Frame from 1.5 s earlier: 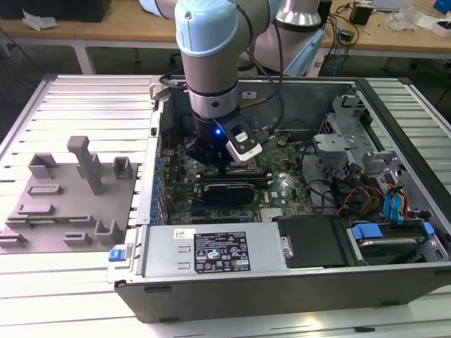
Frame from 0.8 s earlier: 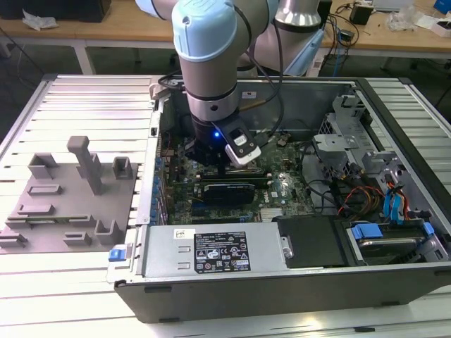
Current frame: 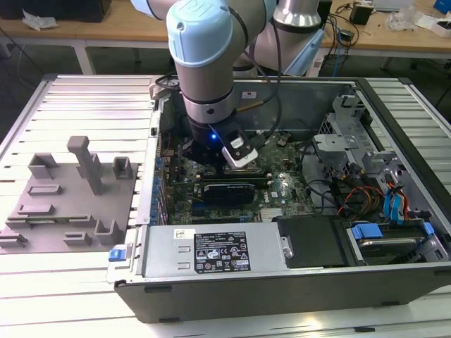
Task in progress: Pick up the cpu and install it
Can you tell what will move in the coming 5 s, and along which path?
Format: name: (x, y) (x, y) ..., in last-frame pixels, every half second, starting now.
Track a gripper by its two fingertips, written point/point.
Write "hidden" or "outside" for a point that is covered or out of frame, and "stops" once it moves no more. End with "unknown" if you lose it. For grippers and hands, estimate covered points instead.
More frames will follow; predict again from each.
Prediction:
gripper: (219, 172)/(219, 172) (219, 172)/(219, 172) (217, 172)/(217, 172) (217, 172)/(217, 172) (217, 171)/(217, 171) (219, 167)/(218, 167) (225, 168)/(225, 168) (235, 168)/(234, 168) (239, 166)/(239, 166) (239, 162)/(238, 162) (239, 160)/(238, 160)

